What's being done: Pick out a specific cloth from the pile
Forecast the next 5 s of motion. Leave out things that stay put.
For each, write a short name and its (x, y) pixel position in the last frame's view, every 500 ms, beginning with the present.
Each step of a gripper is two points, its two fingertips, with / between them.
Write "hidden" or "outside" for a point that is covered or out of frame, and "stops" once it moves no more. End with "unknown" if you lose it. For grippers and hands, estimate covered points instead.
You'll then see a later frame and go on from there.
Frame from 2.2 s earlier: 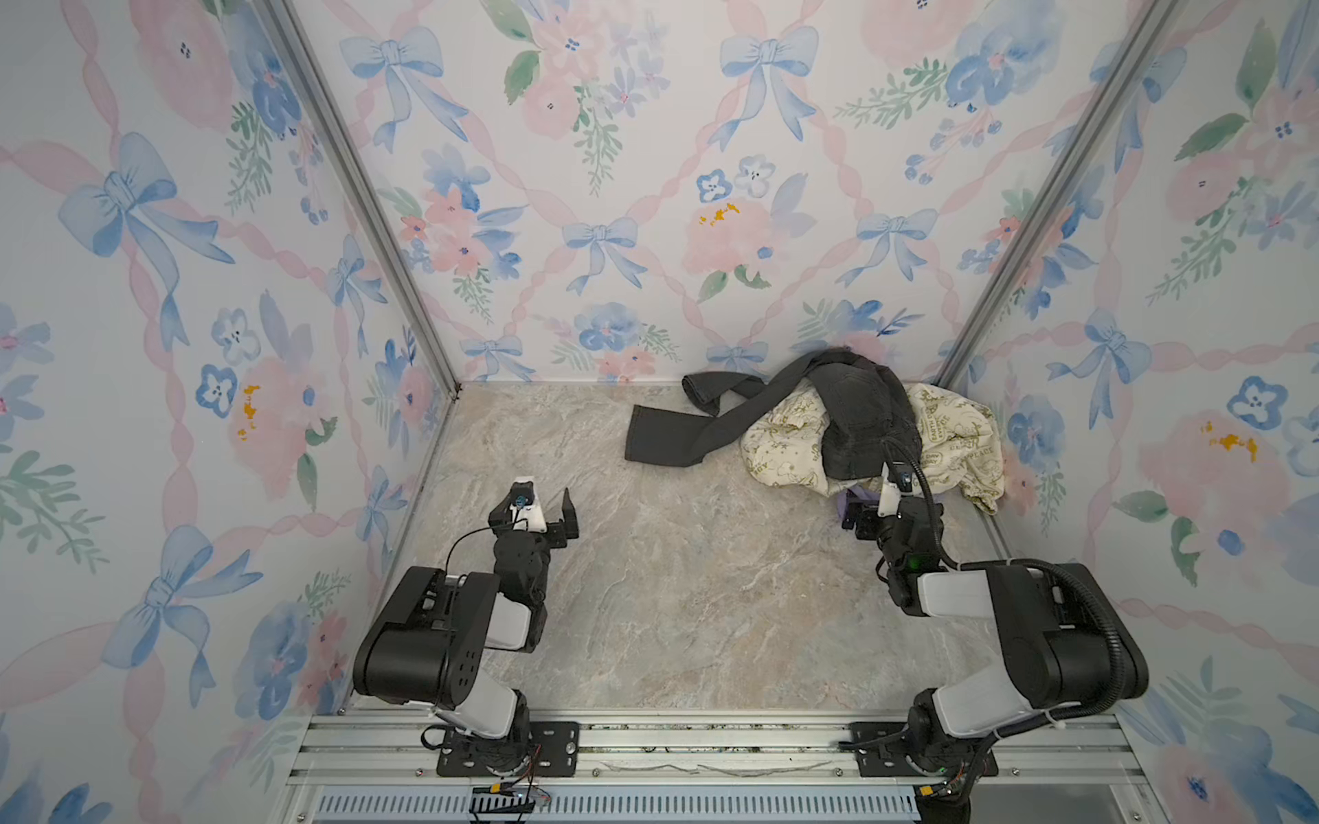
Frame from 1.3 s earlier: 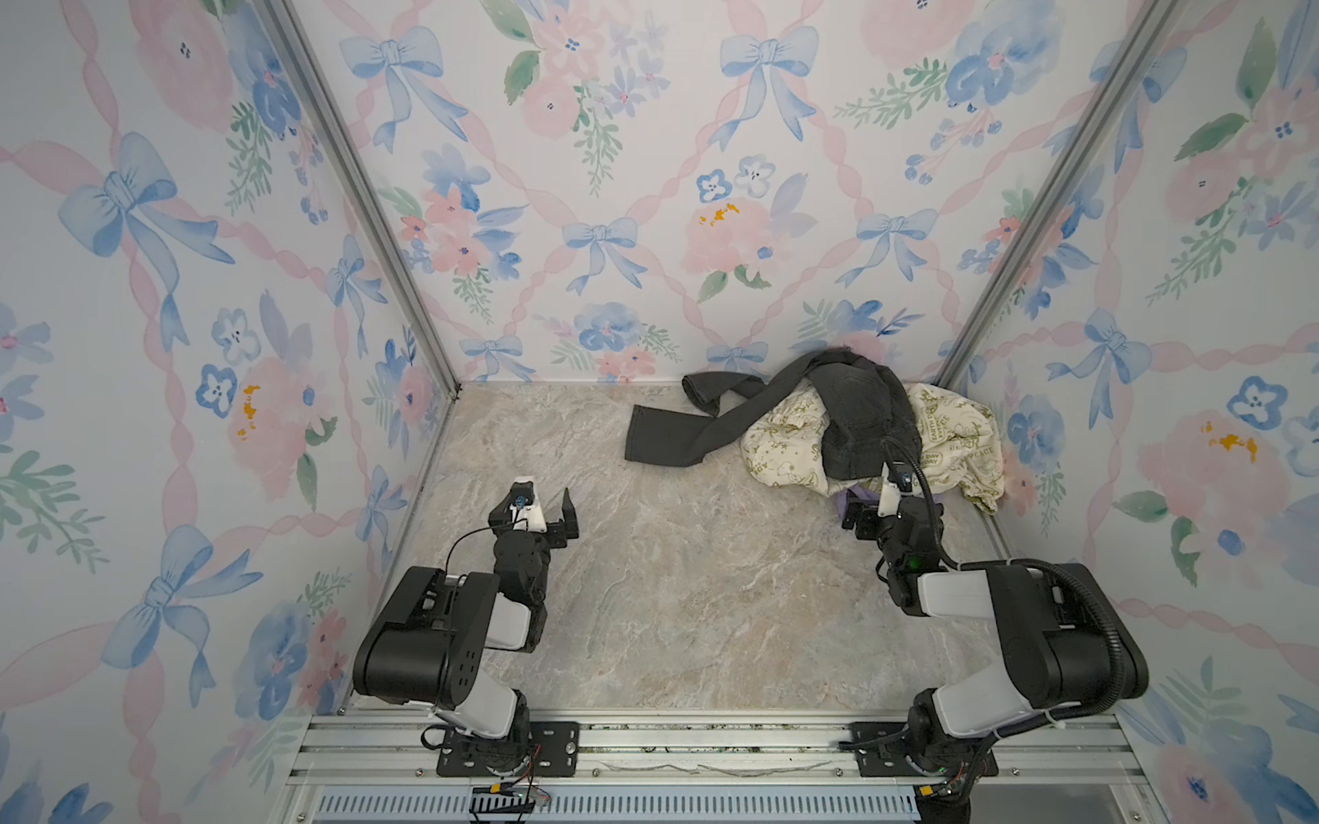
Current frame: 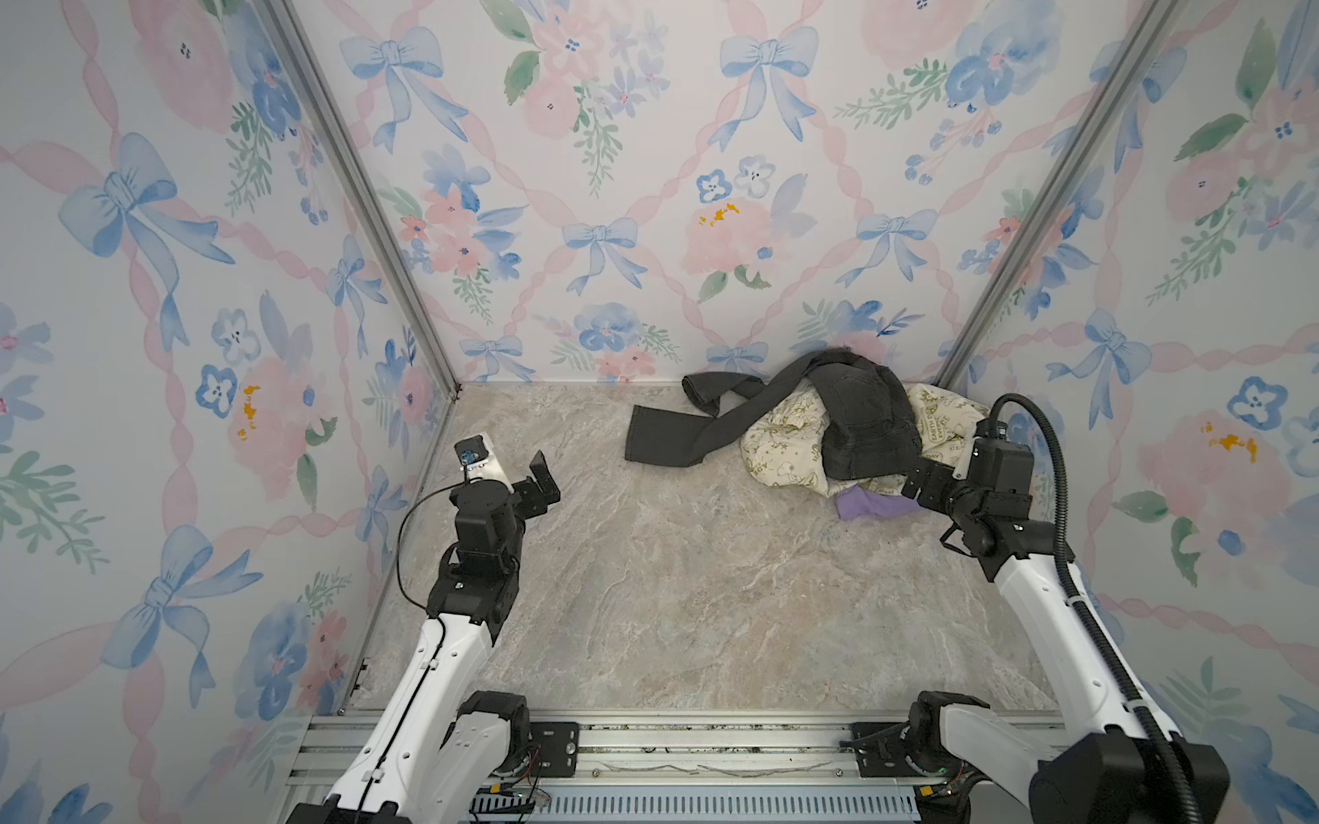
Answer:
purple cloth: (876, 499) (876, 499) (876, 499) (876, 497) (882, 493) (892, 486) (880, 473) (867, 466) (863, 467) stops
robot's left gripper: (484, 472)/(540, 455) (506, 472)/(557, 455) (519, 469)/(565, 449) (523, 467)/(568, 445) (527, 430)/(572, 410) (604, 401)/(651, 397) (642, 375)/(690, 385) (686, 369)/(726, 388) (749, 374)/(782, 402) (821, 403)/(847, 437) (843, 424)/(845, 426)
robot's right gripper: (915, 468)/(972, 486) (887, 469)/(916, 501) (874, 493)/(885, 516) (862, 502)/(865, 510) (869, 481)/(869, 482) (878, 445)/(879, 446) (885, 415)/(886, 416) (873, 397)/(875, 398) (874, 405)/(876, 406) (854, 404)/(856, 404) (849, 407)/(852, 408)

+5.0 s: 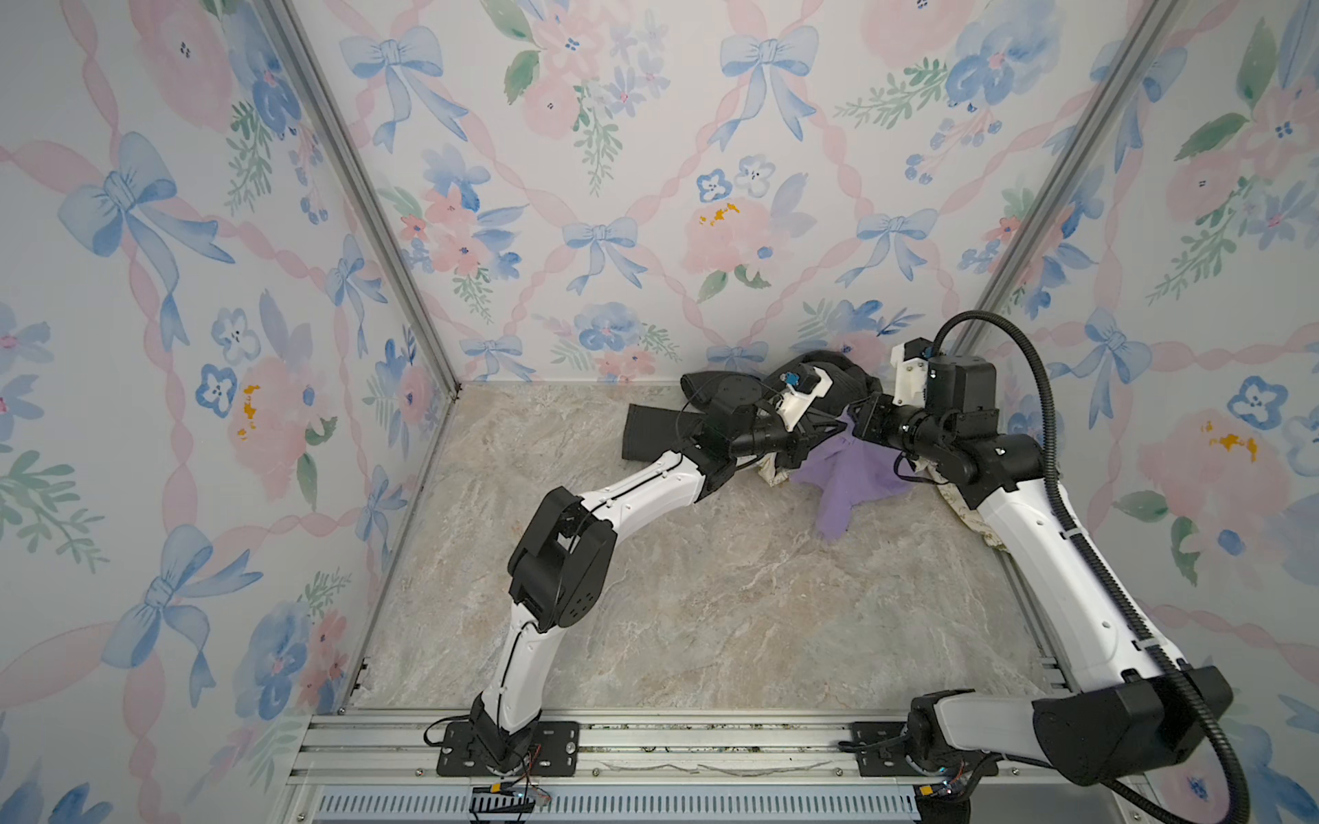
purple cloth: (855, 472) (852, 459) (851, 442) (847, 431) (844, 418) (812, 428) (734, 436) (661, 433) (580, 422) (549, 422) (519, 418)
robot's left gripper: (843, 424)/(845, 426) (851, 391)/(852, 392) (849, 369)/(850, 370) (848, 342)/(849, 343) (855, 303)/(856, 305) (825, 249)/(826, 250) (742, 250)/(744, 251) (616, 239)/(618, 239) (527, 248)/(529, 248) (466, 233)/(469, 233) (450, 217)/(453, 217)
robot's right gripper: (849, 407)/(852, 408) (888, 395)/(917, 408) (897, 396)/(935, 414) (921, 402)/(963, 427) (919, 407)/(960, 435) (904, 398)/(948, 420) (857, 397)/(902, 409) (833, 405)/(879, 412) (825, 407)/(872, 412) (823, 403)/(872, 408) (794, 416)/(840, 410)

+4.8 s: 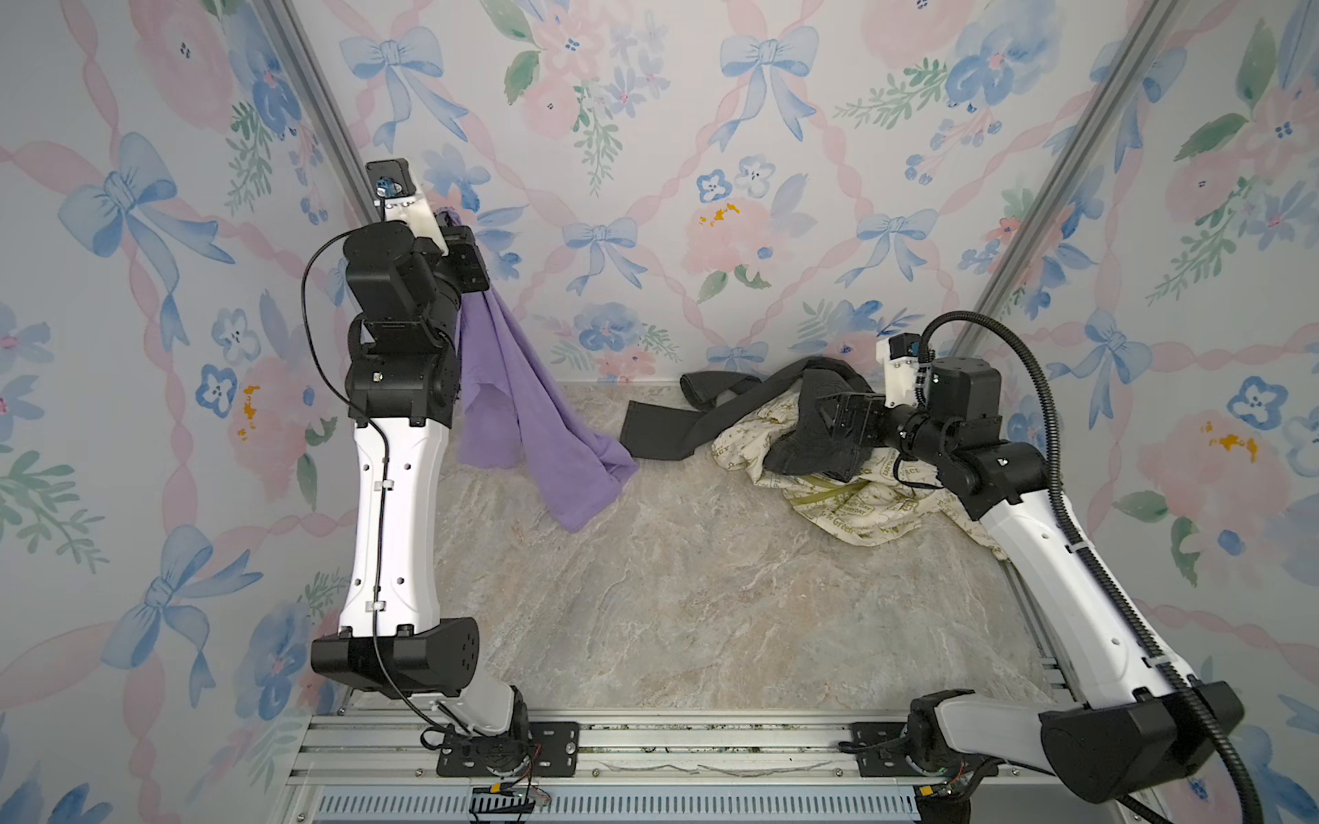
purple cloth: (525, 418) (510, 418) (530, 441) (543, 456) (548, 457) (541, 465) stops
robot's left gripper: (443, 217)/(446, 217) (454, 217)/(456, 217) (507, 311)/(509, 311) (530, 395)/(532, 394) (538, 446)/(541, 444) (521, 486)/(525, 484) (481, 472)/(522, 455) (452, 495)/(504, 472) (461, 516)/(512, 494) (484, 510)/(534, 494) (500, 496)/(550, 487)
robot's right gripper: (816, 402)/(863, 403) (773, 428)/(820, 417) (754, 429)/(801, 416) (754, 434)/(802, 421) (757, 439)/(806, 426) (751, 445)/(799, 431) (749, 441)/(797, 427) (845, 466)/(901, 469) (869, 524)/(923, 527) (859, 506)/(910, 507) (848, 493)/(898, 492)

